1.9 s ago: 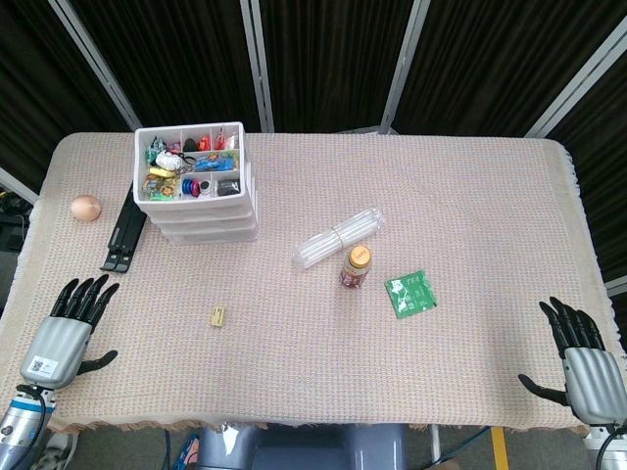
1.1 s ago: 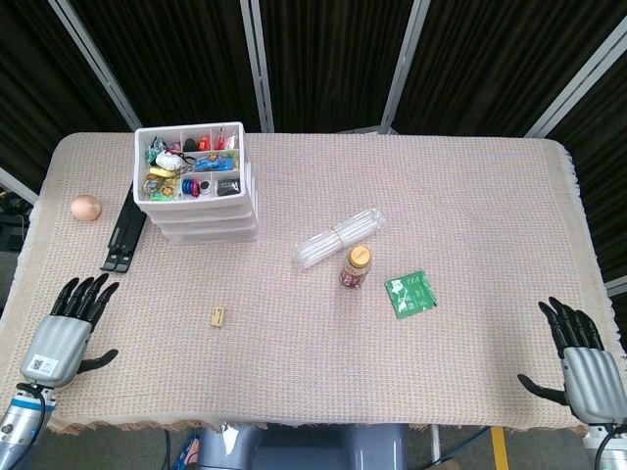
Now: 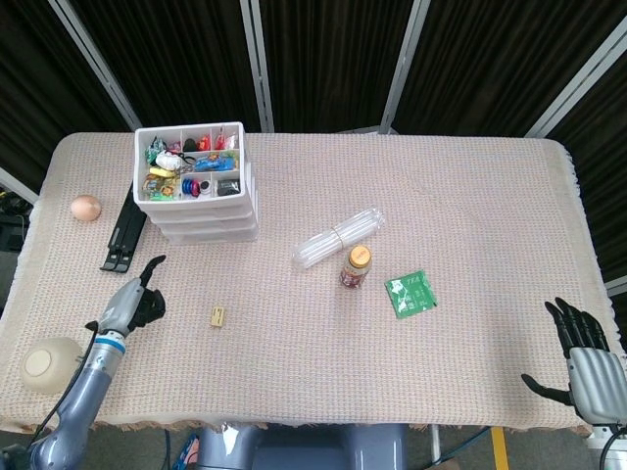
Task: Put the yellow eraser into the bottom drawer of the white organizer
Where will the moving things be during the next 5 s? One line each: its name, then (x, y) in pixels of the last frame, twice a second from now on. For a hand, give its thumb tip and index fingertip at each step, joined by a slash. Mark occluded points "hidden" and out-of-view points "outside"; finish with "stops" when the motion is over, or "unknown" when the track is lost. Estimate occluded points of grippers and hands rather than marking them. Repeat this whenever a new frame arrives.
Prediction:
left hand: (157, 291)/(165, 257) (193, 275)/(199, 247) (207, 267)/(210, 243) (216, 263)/(218, 242) (221, 259)/(223, 240) (226, 255)/(227, 237) (226, 261)/(229, 243) (221, 260)/(223, 240) (221, 254)/(225, 237) (226, 254)/(232, 239) (228, 263)/(237, 247)

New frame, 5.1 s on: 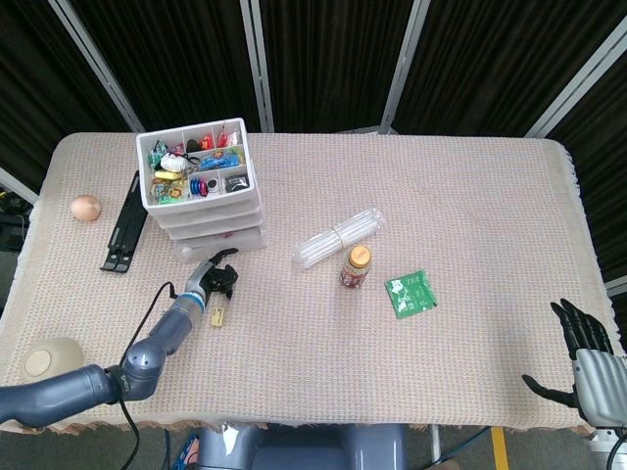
translucent bottom drawer: (218, 230) (218, 239) (218, 239) (218, 239) (220, 247) (221, 262) stops
left hand: (228, 265)/(238, 250) (217, 291)/(232, 274) (201, 284)/(215, 258) (188, 280)/(199, 257) (185, 285)/(196, 270) (186, 298)/(197, 286) (186, 306)/(195, 285) (189, 316)/(198, 288) (185, 329)/(194, 301) (194, 336)/(204, 308) (202, 331)/(213, 305)

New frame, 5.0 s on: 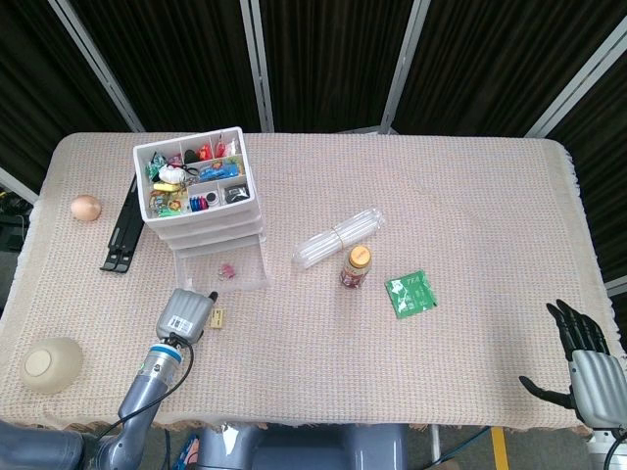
yellow eraser: (217, 318) (217, 318) (221, 317) (231, 316) (235, 296) (243, 276) (243, 269) (243, 269) (243, 269) (242, 266) (240, 257)
left hand: (202, 331)/(213, 305) (209, 332)/(218, 307) (218, 330)/(225, 307) (228, 328)/(237, 305) (231, 307)/(240, 283) (226, 286)/(238, 252) (219, 286)/(232, 252) (212, 296)/(217, 273) (215, 314)/(227, 293) (211, 309)/(223, 289) (206, 297)/(217, 276)

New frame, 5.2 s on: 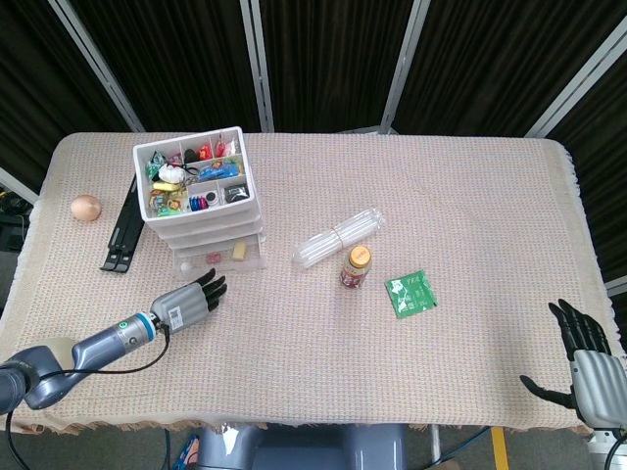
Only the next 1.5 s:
yellow eraser: (239, 251) (238, 236) hidden hidden
translucent bottom drawer: (217, 249) (215, 233) (212, 225) (212, 224)
left hand: (203, 290)/(215, 269) (195, 273)/(204, 252) (190, 273)/(198, 251) (176, 285)/(194, 267)

